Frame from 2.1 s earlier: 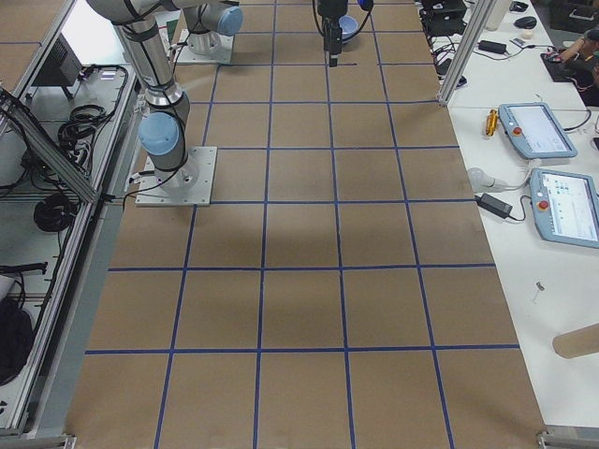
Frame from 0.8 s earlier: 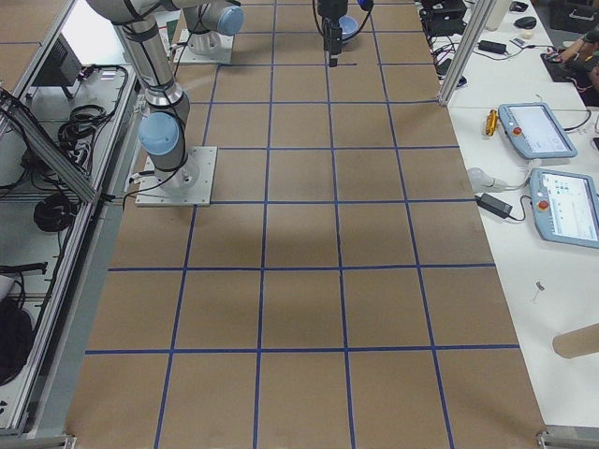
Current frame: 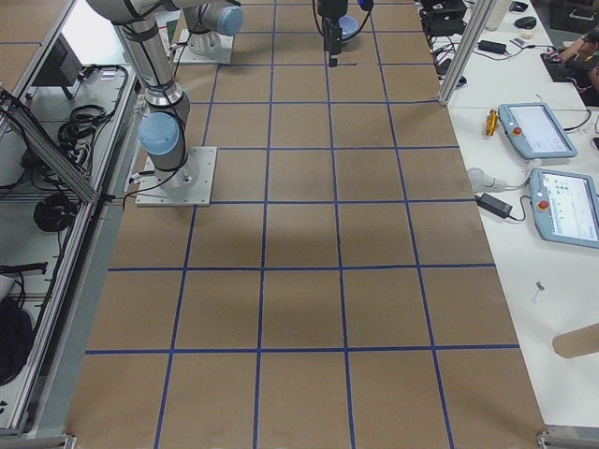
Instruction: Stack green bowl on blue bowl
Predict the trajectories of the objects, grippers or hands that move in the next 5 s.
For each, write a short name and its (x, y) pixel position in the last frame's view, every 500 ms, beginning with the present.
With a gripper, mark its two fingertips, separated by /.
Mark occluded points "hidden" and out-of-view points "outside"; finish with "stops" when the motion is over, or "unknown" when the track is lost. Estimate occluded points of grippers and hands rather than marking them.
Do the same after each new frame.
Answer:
robot's left gripper: outside outside outside outside outside outside outside outside (319, 7)/(318, 7) (320, 10)/(319, 10) (324, 10)/(315, 11)

